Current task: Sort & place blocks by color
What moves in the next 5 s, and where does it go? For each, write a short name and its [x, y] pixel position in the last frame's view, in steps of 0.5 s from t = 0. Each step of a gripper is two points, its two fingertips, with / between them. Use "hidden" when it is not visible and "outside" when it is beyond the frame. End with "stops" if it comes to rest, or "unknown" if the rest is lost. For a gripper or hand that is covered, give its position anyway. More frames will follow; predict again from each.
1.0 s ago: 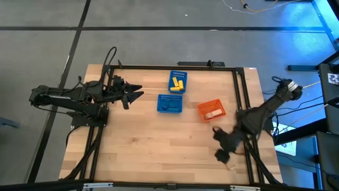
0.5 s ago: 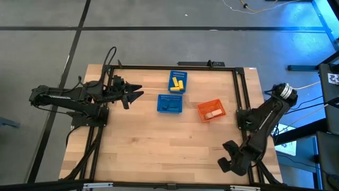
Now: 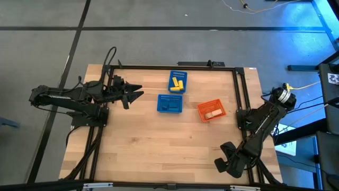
robot's left gripper: [142, 86]/[144, 92] [142, 86]/[144, 92] [142, 86]/[144, 91] [143, 88]/[144, 94] [143, 88]/[144, 94] [141, 87]/[142, 94] [137, 96]/[137, 96] [136, 103]/[136, 103] stops
robot's right gripper: [222, 168]/[234, 164] [222, 166]/[234, 163] [219, 158]/[223, 157] [212, 110]/[216, 109] [211, 107]/[216, 106] [199, 98]/[209, 94] [197, 90]/[200, 81] [202, 95]/[203, 92] [213, 101]/[213, 101] [219, 108]/[219, 108] [213, 113]/[213, 112]

